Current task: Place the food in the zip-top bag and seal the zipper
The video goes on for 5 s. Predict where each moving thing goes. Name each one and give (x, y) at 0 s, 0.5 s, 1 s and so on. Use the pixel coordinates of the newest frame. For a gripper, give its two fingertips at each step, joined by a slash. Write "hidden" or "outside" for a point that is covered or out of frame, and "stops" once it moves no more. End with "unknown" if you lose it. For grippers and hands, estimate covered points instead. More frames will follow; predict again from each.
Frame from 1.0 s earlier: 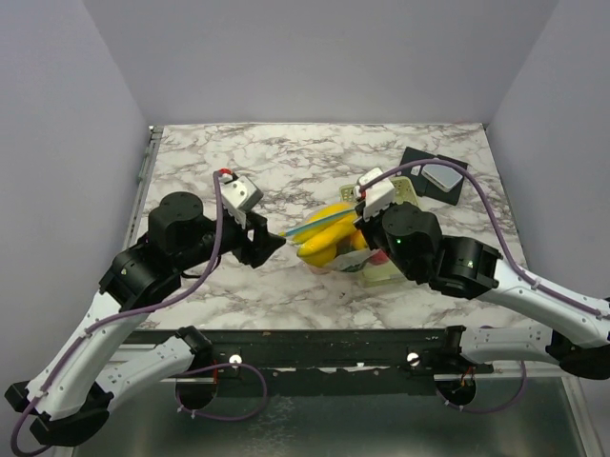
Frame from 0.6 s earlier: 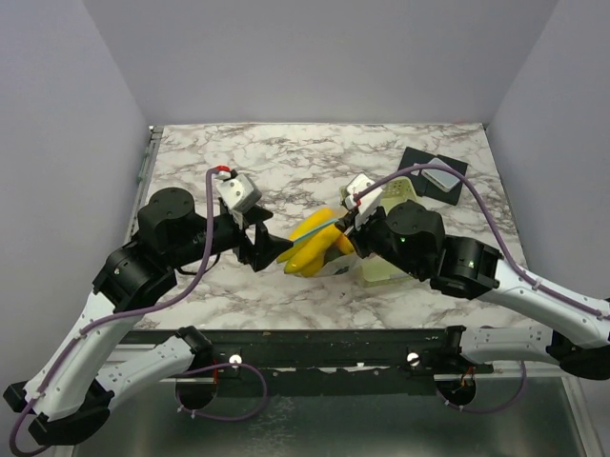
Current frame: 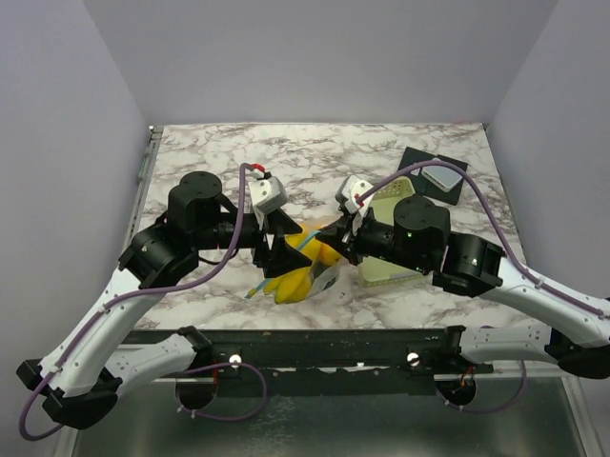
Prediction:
clear zip-top bag of toy fruit with blue zipper: (305, 265) (308, 271) (307, 269) (303, 265) (295, 251) (277, 219) (263, 204) (258, 206) (258, 213) (271, 229) (274, 231)
robot's left gripper: (304, 231)/(312, 260) (310, 240)/(314, 253) (312, 245)/(312, 245) (307, 240)/(307, 240) (296, 227)/(296, 227) (274, 195)/(274, 195) (252, 173)/(252, 173) (250, 184)/(250, 184) (277, 204)/(277, 204) (281, 225)/(300, 235) (273, 223)/(304, 237)
robot's right gripper: (316, 233)/(316, 233) (310, 237)/(310, 237) (310, 239)/(310, 239) (313, 234)/(316, 228) (328, 227)/(335, 216) (339, 224)/(349, 211) (349, 233)/(364, 219) (355, 245)/(371, 231) (352, 254)/(374, 238) (349, 252)/(381, 239) (351, 257)/(386, 250)

